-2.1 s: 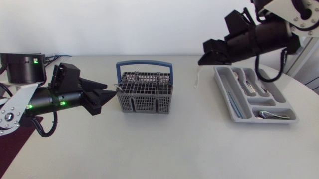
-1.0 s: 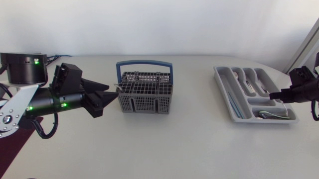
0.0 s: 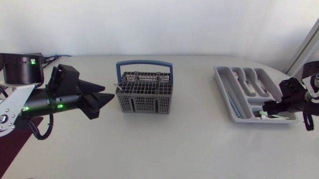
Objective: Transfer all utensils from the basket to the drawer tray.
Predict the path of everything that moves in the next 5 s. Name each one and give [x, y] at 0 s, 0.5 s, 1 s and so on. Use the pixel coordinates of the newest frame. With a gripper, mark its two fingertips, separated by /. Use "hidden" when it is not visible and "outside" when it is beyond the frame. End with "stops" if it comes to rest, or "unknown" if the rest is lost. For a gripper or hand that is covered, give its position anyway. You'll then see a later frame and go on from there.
metal teaspoon: [123, 94] [123, 94] [123, 94] [123, 94] [123, 94] [123, 94] [123, 94] [122, 92] [117, 80] [117, 73] [144, 94]
robot's left gripper: [105, 87]/[115, 96] [102, 82]/[111, 94] [113, 86]/[115, 102] [117, 84]/[116, 97] [120, 81]/[117, 93] [125, 83]/[121, 94] [125, 81]/[121, 92] [122, 76]/[118, 87] [114, 61]/[110, 74] [101, 42]/[101, 61] [129, 78]/[129, 78]
robot's right gripper: [266, 111]/[286, 108] [246, 99]/[266, 93] [206, 114]/[221, 100] [196, 119]/[211, 104] [193, 122]/[206, 107] [192, 121]/[205, 107] [192, 121]/[205, 107] [192, 123]/[206, 108] [194, 123]/[208, 107] [197, 123]/[212, 104] [193, 124]/[210, 102]

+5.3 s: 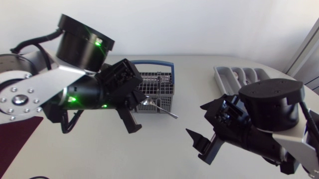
metal teaspoon: [159, 107] [171, 111] [172, 113] [172, 114] [172, 118] [172, 122] [195, 121] [234, 116] [261, 108] [266, 109] [269, 114]
robot's left gripper: [146, 97]/[146, 98] [159, 102]/[159, 102] [160, 105]/[160, 105] [159, 107]/[159, 107] [158, 107]/[158, 107] [153, 83]/[153, 83] [122, 61]/[122, 61] [116, 66]/[116, 66] [107, 62]/[122, 75] [107, 65]/[121, 81] [105, 66]/[116, 84]
robot's right gripper: [186, 131]/[202, 108] [172, 130]/[186, 107] [169, 120]/[175, 108] [166, 115]/[168, 110] [167, 113]/[168, 112] [167, 115]/[168, 115] [193, 122]/[194, 121] [231, 118]/[231, 117] [258, 110]/[258, 110] [266, 112]/[266, 111] [268, 115]/[269, 108]

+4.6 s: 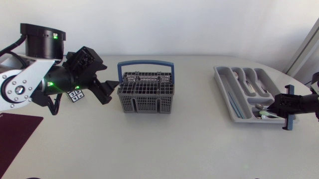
metal teaspoon: [123, 93] [123, 93] [123, 93] [123, 93] [123, 93] [123, 93] [123, 93] [122, 89] [116, 77] [124, 79] [143, 92]
robot's left gripper: [107, 66]/[120, 82] [103, 66]/[115, 86] [104, 65]/[110, 87] [115, 77]/[111, 98] [122, 75]/[115, 93] [124, 75]/[117, 92] [124, 75]/[116, 91] [123, 74]/[114, 90] [117, 57]/[109, 77] [103, 42]/[102, 68] [135, 75]/[135, 75]
robot's right gripper: [266, 112]/[266, 111] [268, 115]/[269, 107] [252, 116]/[255, 105] [227, 118]/[230, 105] [207, 123]/[211, 109] [203, 122]/[206, 108] [194, 127]/[197, 112] [183, 132]/[187, 116] [181, 133]/[185, 116] [182, 130]/[188, 111] [181, 127]/[192, 106]

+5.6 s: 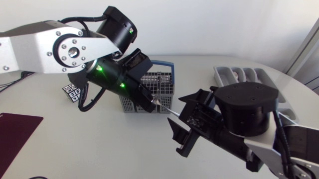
metal teaspoon: [166, 108] [167, 110] [166, 111] [165, 111] [163, 112] [201, 112] [238, 115] [262, 115] [270, 114] stops
robot's left gripper: [152, 99]/[152, 99] [153, 102]/[154, 102] [154, 99]/[155, 100] [154, 100]/[154, 100] [153, 90]/[153, 90] [128, 51]/[128, 51] [114, 58]/[115, 59] [101, 57]/[102, 57] [98, 62]/[98, 62] [96, 64]/[96, 65] [94, 70]/[94, 70]
robot's right gripper: [168, 119]/[180, 99] [164, 110]/[170, 100] [163, 107]/[166, 101] [164, 105]/[164, 104] [163, 112]/[163, 111] [192, 113]/[192, 112] [238, 122]/[238, 121] [261, 115]/[261, 115] [270, 116]/[270, 116] [271, 116]/[271, 112] [272, 114]/[277, 97]

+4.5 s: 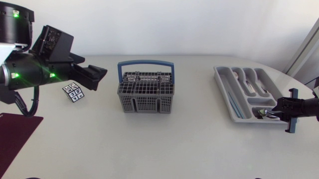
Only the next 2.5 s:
robot's left gripper: [96, 64]/[96, 65] [94, 70]/[94, 70] [82, 71]/[82, 71] [68, 73]/[68, 73] [56, 83]/[57, 83] [49, 94]/[49, 94]
robot's right gripper: [271, 116]/[271, 112] [272, 114]/[277, 97] [249, 101]/[262, 83] [230, 96]/[249, 78] [241, 88]/[271, 78] [250, 96]/[282, 91]

